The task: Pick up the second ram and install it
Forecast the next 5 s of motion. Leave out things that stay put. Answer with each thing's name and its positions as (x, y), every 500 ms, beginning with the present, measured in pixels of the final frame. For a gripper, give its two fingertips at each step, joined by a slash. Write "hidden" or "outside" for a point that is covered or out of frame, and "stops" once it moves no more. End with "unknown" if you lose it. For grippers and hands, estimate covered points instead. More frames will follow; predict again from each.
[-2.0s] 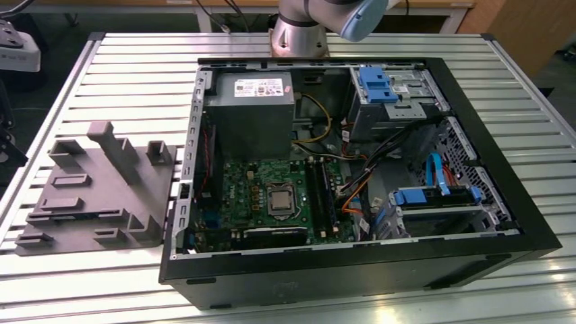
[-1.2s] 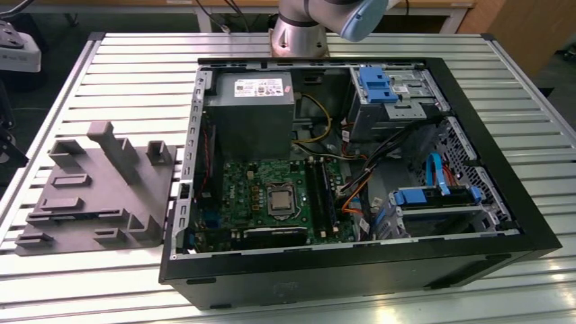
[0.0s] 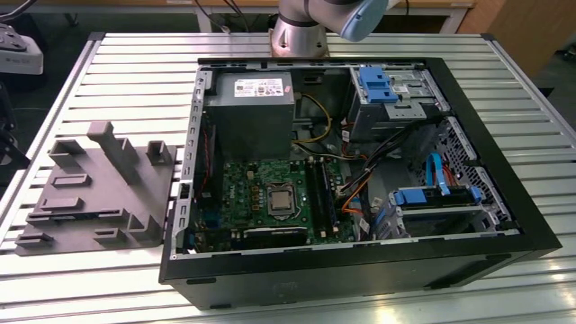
gripper: (18, 166)/(18, 166) (19, 167)/(19, 168) (21, 169)/(21, 170) (23, 172)/(23, 172) (25, 174)/(24, 174) (26, 176)/(26, 176) (28, 178)/(28, 178) (30, 179)/(29, 180) (31, 180)/(31, 181) stops

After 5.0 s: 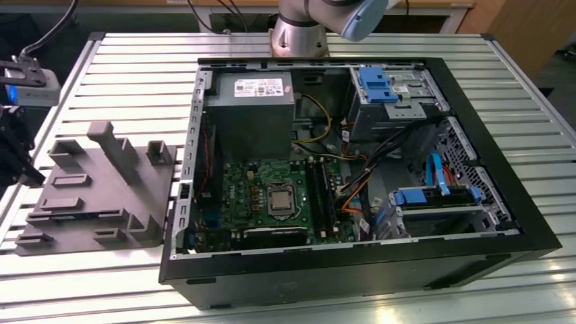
gripper: (34, 182)/(33, 182) (35, 183)/(35, 183) (36, 184)/(36, 184) (38, 185)/(38, 186) (39, 187)/(39, 187) (40, 188)/(40, 188) (41, 190)/(41, 191) (42, 192)/(42, 193) (43, 195)/(43, 195) stops

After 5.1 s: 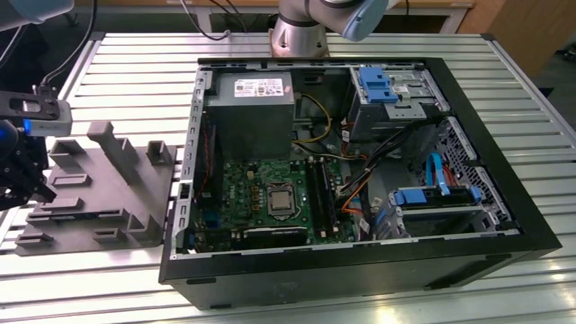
gripper: (45, 199)/(45, 199) (45, 199)/(45, 199) (46, 199)/(46, 200) (48, 201)/(48, 201) (51, 201)/(51, 202) (55, 202)/(55, 202) (58, 203)/(57, 204) (59, 206)/(58, 206) stops

